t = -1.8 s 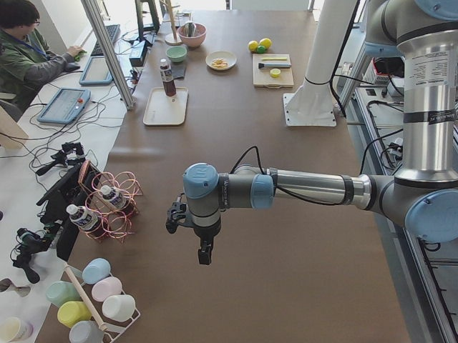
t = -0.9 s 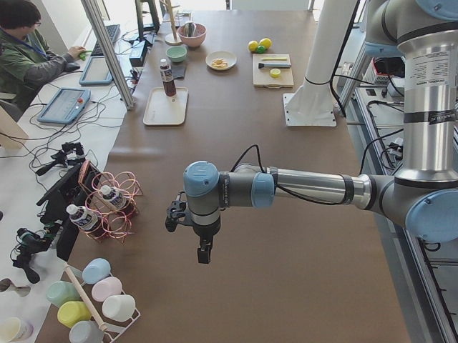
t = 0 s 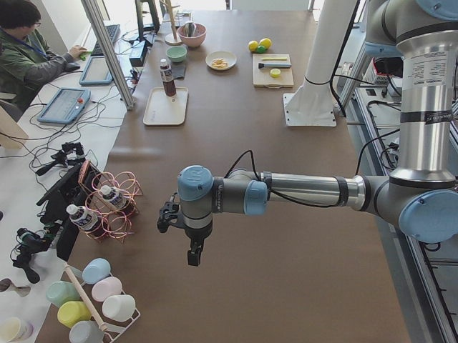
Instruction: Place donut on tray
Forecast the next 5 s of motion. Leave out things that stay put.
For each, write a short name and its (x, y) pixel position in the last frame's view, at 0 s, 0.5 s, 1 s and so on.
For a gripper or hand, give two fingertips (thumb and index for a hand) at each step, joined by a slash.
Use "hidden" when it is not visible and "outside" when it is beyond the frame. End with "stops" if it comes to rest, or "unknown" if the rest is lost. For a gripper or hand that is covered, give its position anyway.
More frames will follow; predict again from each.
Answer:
cream plate: (221, 61) (221, 61) (221, 61) (221, 61) (221, 61) (221, 61) (221, 61) (221, 61) (220, 63) (219, 67) (221, 77)
golden donut: (219, 64) (219, 64) (219, 64) (219, 64) (219, 64) (219, 64) (219, 64) (219, 64) (220, 66) (221, 70) (221, 81)
robot's left gripper: (197, 262)/(204, 236) (194, 259)/(202, 233) (187, 243)/(197, 219) (183, 226)/(194, 203) (178, 207)/(189, 185) (177, 203)/(189, 181) (177, 202)/(189, 180) (177, 202)/(189, 180) (177, 202)/(189, 180) (179, 199)/(189, 176) (184, 174)/(190, 151)
robot's right gripper: (227, 8)/(227, 1) (227, 8)/(227, 1) (224, 6)/outside (222, 10)/(220, 3) (220, 26)/(220, 21) (221, 46)/(223, 41) (224, 53)/(225, 47) (225, 55)/(226, 53) (225, 54)/(225, 54) (218, 57)/(218, 57) (214, 67)/(214, 67)

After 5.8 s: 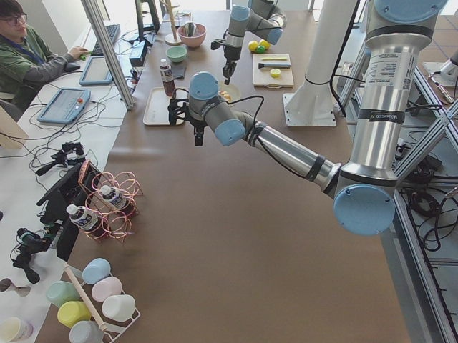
cream plate: (223, 94) (215, 107) (212, 112) (211, 113) (210, 114) (210, 114) (206, 114) (186, 114) (167, 113) (161, 104) (159, 100)
golden donut: (223, 96) hidden hidden hidden (209, 119) (209, 119) (205, 119) (186, 118) (168, 116) (164, 107) (162, 103)
hand on the left: (82, 53)/(89, 51) (82, 53)/(89, 51) (71, 51)/(77, 49) (56, 49)/(58, 45) (42, 48)/(41, 42) (46, 58)/(47, 55) (47, 64)/(49, 61) (43, 57)/(44, 54) (39, 51)/(40, 48) stops
hand on the right: outside outside outside outside (48, 39)/(50, 34) (49, 49)/(53, 46) (51, 56)/(55, 56) (50, 49)/(54, 50) (49, 43)/(53, 45) (50, 41)/(53, 42) (50, 39)/(53, 39)
robot's left gripper: (197, 143)/(198, 122) (206, 139)/(206, 119) (208, 138)/(209, 122) (209, 135)/(210, 125) (210, 133)/(211, 124) (211, 128)/(211, 128) (210, 131)/(210, 130) (195, 130)/(195, 129) (178, 123)/(178, 123) (176, 110)/(176, 110) (173, 110)/(173, 109)
robot's right gripper: (226, 86)/(226, 86) (226, 98)/(226, 98) (225, 101)/(225, 101) (223, 101)/(224, 100) (223, 100)/(223, 100) (223, 100)/(223, 100) (220, 97)/(222, 96) (212, 78)/(218, 73) (202, 58)/(204, 51) (205, 37)/(203, 30) (210, 28)/(208, 21)

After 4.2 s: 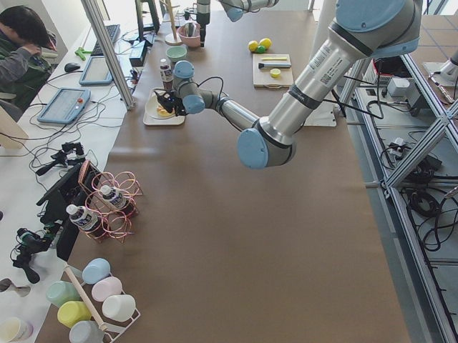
hand on the left: (39, 51)/(40, 48) (38, 49)/(40, 46) (38, 48)/(40, 45) (39, 48)/(40, 45) (39, 48)/(40, 46) (39, 49)/(41, 46) (38, 50)/(41, 48) (38, 52)/(41, 50) (38, 53)/(41, 53) (31, 43)/(32, 41) (22, 30)/(22, 26)
hand on the right: (49, 43)/(53, 45) (50, 40)/(54, 41) (50, 39)/(53, 39) (49, 38)/(53, 39) (49, 38)/(53, 39) (49, 38)/(52, 39) (50, 40)/(54, 42) (51, 42)/(57, 45) (52, 45)/(60, 49) (44, 34)/(49, 36) (35, 22)/(35, 20)
robot's left gripper: (177, 117)/(177, 116) (175, 108)/(175, 107) (172, 112)/(172, 112) (176, 114)/(172, 108) (186, 131)/(180, 117) (182, 176)/(182, 158) (186, 227)/(189, 205) (186, 244)/(190, 218) (197, 259)/(200, 231) (198, 261)/(201, 233) (198, 263)/(202, 234)
robot's right gripper: (202, 49)/(202, 41) (207, 32)/(206, 25) (211, 26)/(209, 20) (211, 21)/(209, 16) (217, 15)/(214, 9) (223, 6)/(222, 0) (225, 4)/outside stops

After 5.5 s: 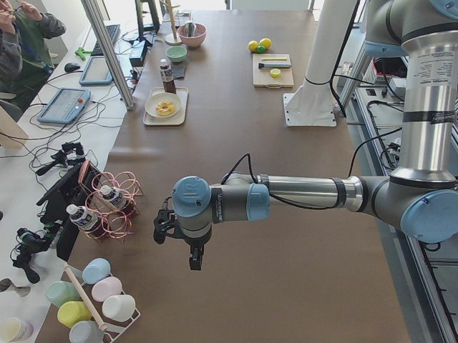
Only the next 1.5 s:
hand on the left: (13, 16)/(12, 11) (4, 24)/(3, 20) (20, 20)/(23, 19) (46, 11)/(53, 14)
hand on the right: (25, 9)/(20, 4) (32, 11)/(34, 6) (43, 36)/(47, 32) (54, 67)/(58, 65)

